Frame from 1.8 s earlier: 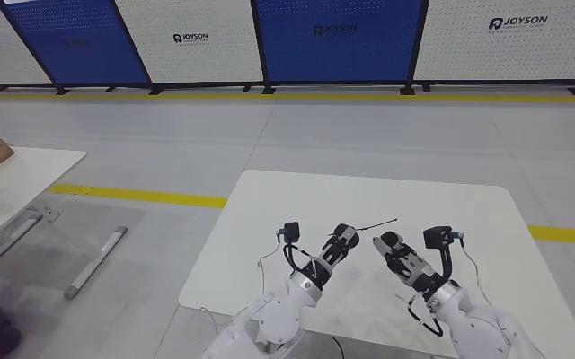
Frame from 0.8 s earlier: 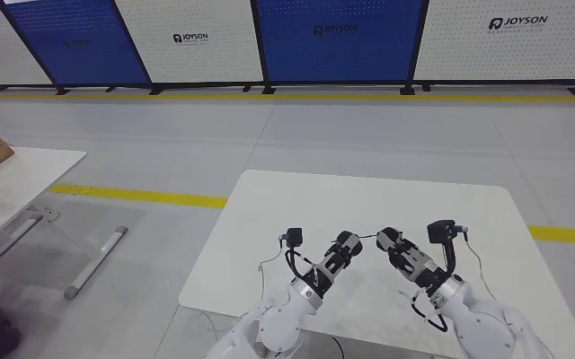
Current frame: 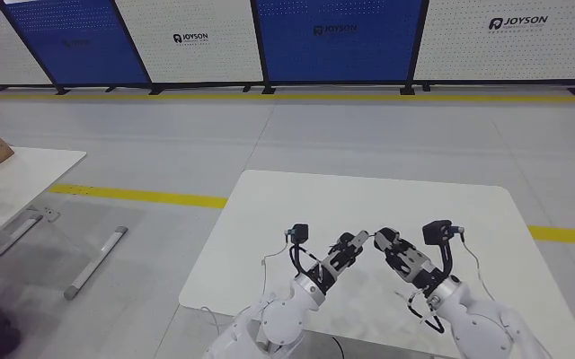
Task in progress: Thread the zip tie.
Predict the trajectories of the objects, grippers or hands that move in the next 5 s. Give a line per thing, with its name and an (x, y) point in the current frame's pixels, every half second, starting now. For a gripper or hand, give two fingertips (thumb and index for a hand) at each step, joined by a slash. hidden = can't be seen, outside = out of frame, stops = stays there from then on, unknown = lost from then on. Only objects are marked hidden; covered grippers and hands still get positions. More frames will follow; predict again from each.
robot's right gripper: (374, 233)/(374, 233) (373, 233)/(374, 233) (369, 238)/(370, 238) (369, 239)/(386, 232) (378, 232)/(379, 232) (374, 235)/(374, 235) (375, 236)/(375, 235) (376, 236)/(376, 236) stops

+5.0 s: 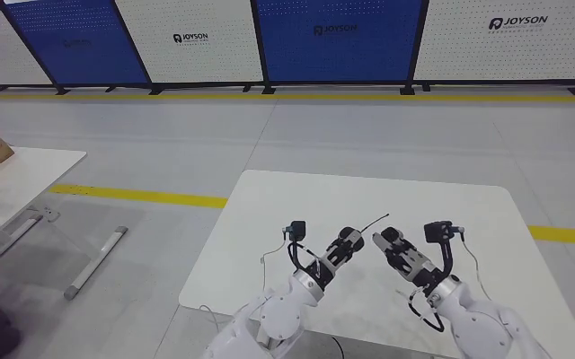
black zip tie: (360, 232) (359, 233) (363, 236) (364, 237) (365, 238) (366, 239) stops
robot's left gripper: (360, 229)/(361, 229) (360, 228)/(360, 228) (363, 231)/(363, 231) (365, 233)/(365, 233) (368, 236)/(368, 236) stops
robot's right gripper: (373, 235)/(380, 234) (366, 245)/(399, 240) (366, 245)/(396, 240) (366, 241)/(379, 238) (365, 240)/(379, 236) (366, 240)/(377, 237) (367, 239)/(375, 237) (366, 239)/(372, 237) (368, 239)/(368, 239) (364, 242)/(364, 242) (362, 244)/(362, 244)

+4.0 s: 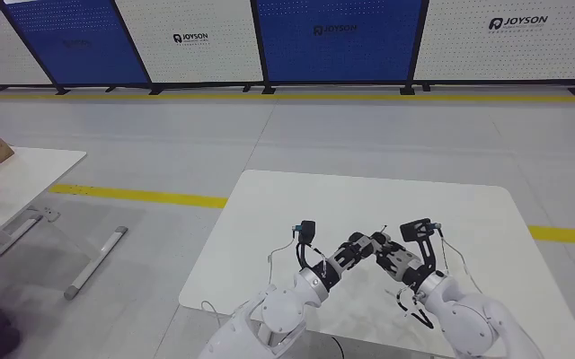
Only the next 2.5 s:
black zip tie: (368, 241) (368, 242) (367, 243) (363, 242) (343, 234) (324, 227)
robot's left gripper: (370, 235)/(371, 235) (371, 234)/(371, 234) (372, 236)/(372, 236) (369, 231)/(369, 231) (342, 217)/(342, 217) (322, 213)/(322, 213)
robot's right gripper: (368, 239)/(368, 239) (364, 242)/(364, 242) (362, 244)/(362, 244) (364, 240)/(365, 240) (404, 233)/(418, 234) (485, 224)/(463, 235)

